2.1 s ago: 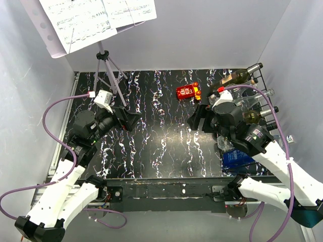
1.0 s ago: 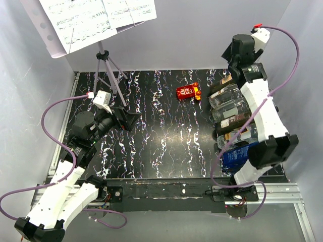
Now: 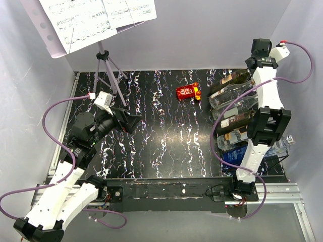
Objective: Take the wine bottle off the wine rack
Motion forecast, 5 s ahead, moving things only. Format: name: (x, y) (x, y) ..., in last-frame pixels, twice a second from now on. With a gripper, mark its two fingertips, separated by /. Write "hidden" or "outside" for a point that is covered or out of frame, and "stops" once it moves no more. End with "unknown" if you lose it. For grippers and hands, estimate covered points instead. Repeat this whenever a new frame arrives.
green wine bottle with tan label: (235, 78) (235, 78) (235, 78) (235, 78) (234, 77) (231, 74) (223, 64) (196, 83) (161, 116) (150, 129) (148, 132)
robot's left gripper: (127, 110)/(142, 116) (127, 111)/(142, 116) (127, 111)/(142, 116) (128, 111)/(143, 116) (127, 111)/(142, 116) (127, 111)/(142, 116) (127, 110)/(142, 115) (120, 110)/(136, 113) (107, 110)/(125, 110) (110, 110)/(128, 111) (123, 112)/(139, 117)
robot's right gripper: (253, 65)/(259, 74) (250, 65)/(255, 74) (251, 65)/(255, 73) (254, 66)/(257, 71) (252, 64)/(255, 68) (247, 56)/(251, 58) (235, 39)/(240, 40) (200, 51)/(205, 50) (154, 100)/(157, 96) (140, 119)/(142, 113) (141, 122)/(148, 106)

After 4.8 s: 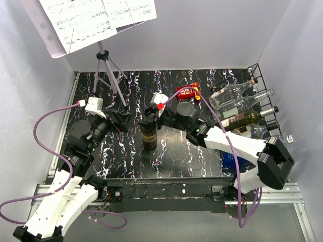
green wine bottle with tan label: (148, 132) (147, 131) (141, 128) (119, 120) (98, 112) (97, 110) stops
robot's left gripper: (115, 111)/(132, 113) (133, 114)/(148, 120) (144, 114)/(148, 115) (106, 99)/(111, 98) (88, 96)/(93, 94) (80, 95)/(95, 89) (81, 90)/(102, 85) (120, 118)/(134, 123) (130, 124)/(141, 129) stops
robot's right gripper: (137, 121)/(143, 109) (154, 130)/(161, 113) (173, 141)/(180, 125) (180, 144)/(189, 130) (189, 146)/(198, 132) (188, 144)/(199, 133) (195, 127)/(209, 126) (205, 91)/(224, 97) (243, 85)/(254, 93) (242, 79)/(251, 86) (250, 78)/(257, 86)

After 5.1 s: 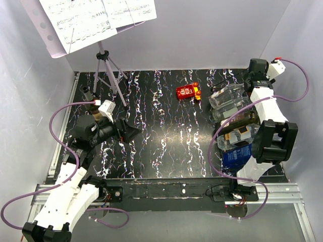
wide clear bottle with dark stopper: (230, 94) (230, 94) (230, 93) (227, 92) (214, 93) (181, 101) (148, 111) (129, 114) (125, 111) stops
robot's left gripper: (128, 124)/(141, 130) (128, 124)/(140, 130) (127, 124)/(140, 129) (127, 124)/(140, 129) (124, 123)/(138, 128) (100, 121)/(118, 121) (81, 126)/(100, 119) (80, 127)/(98, 120) (79, 127)/(98, 120) (81, 127)/(100, 120) (93, 122)/(111, 120)
robot's right gripper: (250, 77)/(257, 86) (249, 77)/(255, 84) (247, 78)/(250, 82) (241, 73)/(245, 76) (231, 66)/(237, 68) (175, 82)/(180, 80) (135, 101)/(139, 97) (113, 99)/(116, 95) (110, 97)/(113, 92) (118, 92)/(127, 82) (171, 83)/(184, 83)

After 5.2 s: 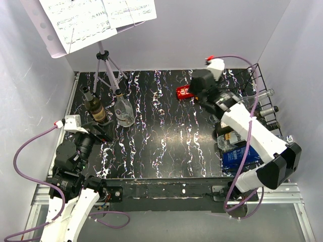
tall clear glass bottle: (240, 105) (240, 105) (240, 105) (240, 105) (239, 105) (236, 104) (225, 101) (197, 100) (164, 108) (152, 108) (152, 105)
robot's right gripper: (194, 84)/(207, 88) (246, 89)/(255, 100) (254, 92)/(261, 102) (258, 92)/(264, 101) (260, 94)/(263, 99) (255, 88)/(259, 93) (240, 79)/(246, 82) (199, 75)/(205, 74) (155, 95)/(160, 91) (144, 91)/(148, 86) (144, 91)/(148, 87)

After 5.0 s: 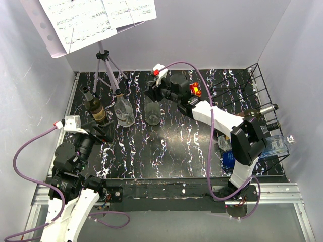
dark wine bottle with brown and white label: (244, 118) (244, 118) (244, 118) (244, 118) (244, 118) (244, 118) (244, 118) (243, 118) (242, 117) (237, 115) (229, 112)
robot's right gripper: (144, 91)/(148, 87) (143, 85)/(151, 77) (167, 78)/(180, 76) (218, 88)/(233, 97) (252, 97)/(264, 110) (261, 100)/(270, 113) (263, 103)/(270, 115) (265, 104)/(270, 112) (264, 102)/(267, 106) (260, 95)/(264, 98) (240, 88)/(246, 89)

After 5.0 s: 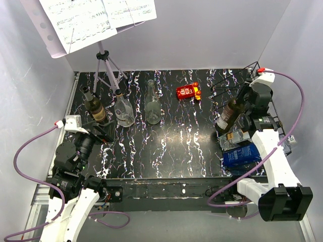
dark wine bottle with brown and white label: (231, 112) (209, 110) (180, 121) (149, 124) (121, 127) (102, 132) (98, 133) stops
robot's left gripper: (95, 121)/(113, 120) (95, 121)/(113, 120) (95, 121)/(113, 120) (91, 123)/(110, 120) (64, 117)/(83, 113) (58, 119)/(76, 116) (62, 119)/(81, 116) (69, 118)/(89, 117) (111, 119)/(127, 126) (117, 126)/(132, 134) (118, 125)/(133, 133)
robot's right gripper: (242, 88)/(248, 89) (211, 88)/(216, 87) (176, 105)/(179, 101) (143, 112)/(145, 107) (107, 115)/(108, 110) (87, 121)/(89, 116) (83, 123)/(86, 112) (104, 119)/(112, 107) (157, 117)/(176, 117) (213, 108)/(225, 122) (256, 101)/(261, 118)

